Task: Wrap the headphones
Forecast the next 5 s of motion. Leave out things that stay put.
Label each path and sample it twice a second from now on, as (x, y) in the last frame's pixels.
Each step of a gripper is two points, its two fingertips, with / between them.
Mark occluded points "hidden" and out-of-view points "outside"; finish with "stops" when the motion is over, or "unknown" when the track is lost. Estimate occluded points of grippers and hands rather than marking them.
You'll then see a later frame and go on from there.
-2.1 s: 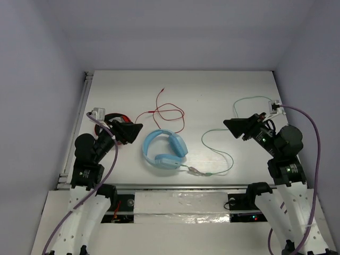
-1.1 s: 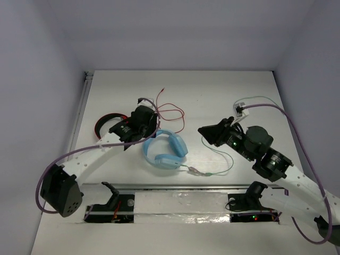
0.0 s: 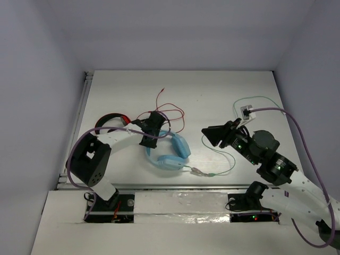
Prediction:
light blue headphones: (168, 151) (169, 139) (165, 110) (159, 94) (154, 80) (151, 71) (153, 78) (162, 110) (182, 141) (190, 152) (193, 153)
green headphone cable: (231, 135) (233, 133) (235, 126) (234, 123) (231, 122) (228, 122) (225, 117) (228, 107) (209, 111) (202, 120) (201, 127)
robot's left gripper: (147, 145)/(150, 146) (151, 133)/(151, 134) (143, 103)/(144, 103) (138, 87)/(138, 87) (133, 67)/(134, 67) (138, 62)/(138, 62) (137, 77)/(137, 76) (140, 108)/(141, 108) (162, 133)/(163, 133) (180, 142)/(181, 143) (181, 135)/(182, 136)
robot's right gripper: (203, 127)/(209, 126) (206, 130)/(206, 130) (207, 137)/(215, 128) (206, 137)/(214, 129) (204, 136)/(212, 131) (198, 127)/(205, 124) (195, 137)/(195, 137) (225, 104)/(225, 104) (203, 80)/(203, 80) (191, 97)/(191, 97) (200, 102)/(200, 102)

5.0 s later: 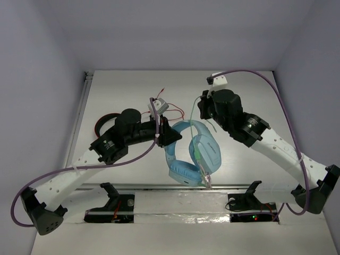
light blue headphones: (193, 154) (191, 142) (189, 123) (193, 113) (194, 102) (187, 92) (175, 101) (171, 126) (177, 143) (179, 149) (180, 155)
green headphone cable: (201, 127) (205, 125) (197, 126) (194, 126) (193, 126) (187, 121) (179, 129) (177, 142) (182, 150) (185, 151) (189, 151)
robot's left gripper: (181, 135)/(181, 135) (179, 121)/(180, 121) (173, 103)/(173, 103) (175, 95)/(175, 95) (170, 87)/(171, 88) (158, 82)/(159, 82) (145, 92)/(146, 92) (147, 118)/(148, 118) (157, 131)/(158, 132) (158, 135)/(159, 135) (160, 139)/(161, 139)
robot's right gripper: (200, 102)/(200, 102) (186, 118)/(194, 115) (178, 137)/(183, 132) (172, 150)/(173, 147) (174, 157)/(174, 157) (174, 164)/(174, 164) (171, 168)/(171, 168) (174, 164)/(174, 164) (184, 154)/(184, 154) (199, 146)/(199, 146) (210, 136)/(216, 134)

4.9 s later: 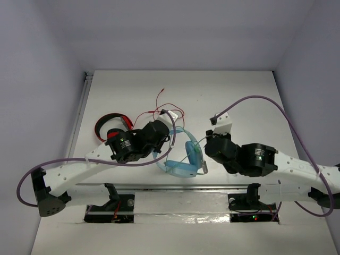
light blue headphones: (180, 154) (182, 159) (187, 156) (194, 143) (200, 135) (201, 129) (201, 117) (198, 101) (191, 85) (190, 94) (188, 123)
green headphone cable: (188, 150) (192, 151) (193, 149) (197, 137) (201, 131) (202, 125) (202, 114) (201, 102) (195, 91) (193, 99) (192, 121)
robot's left gripper: (159, 138)/(160, 138) (165, 141)/(165, 141) (168, 134)/(169, 134) (171, 120)/(172, 120) (177, 112)/(178, 113) (177, 106)/(178, 107) (174, 99)/(175, 99) (169, 92)/(169, 92) (157, 82)/(158, 82) (158, 90)/(159, 90) (161, 117)/(161, 117)
robot's right gripper: (208, 138)/(213, 136) (211, 132)/(215, 131) (198, 136)/(202, 135) (192, 137)/(196, 136) (187, 140)/(192, 139) (187, 144)/(193, 143) (191, 146)/(197, 146) (194, 150)/(194, 150) (182, 161)/(182, 161) (168, 176)/(168, 176) (177, 170)/(177, 170)

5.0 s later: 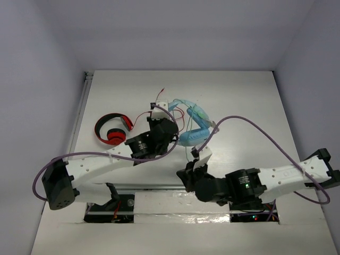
light blue headphones: (188, 123) (201, 147) (203, 157) (207, 165) (208, 172) (209, 171) (209, 167) (205, 143) stops
green headphone cable: (192, 121) (206, 147) (206, 156) (209, 163) (211, 169) (212, 168) (213, 164) (211, 140) (213, 142) (215, 150) (216, 154)
robot's left gripper: (161, 117)/(162, 117) (178, 138)/(179, 138) (182, 145)/(183, 146) (185, 152)/(186, 152) (187, 156)/(188, 156) (188, 156)/(188, 156) (188, 153)/(188, 154) (183, 134)/(184, 135) (187, 134)/(188, 135) (187, 130)/(196, 131) (176, 115)/(192, 117)
robot's right gripper: (177, 170)/(177, 170) (196, 157)/(196, 157) (200, 152)/(200, 152) (207, 145)/(209, 146) (214, 142)/(220, 144) (229, 133)/(235, 136) (248, 131)/(248, 131) (250, 133)/(252, 135) (247, 135)/(250, 137) (245, 134)/(250, 137) (249, 128)/(255, 132)

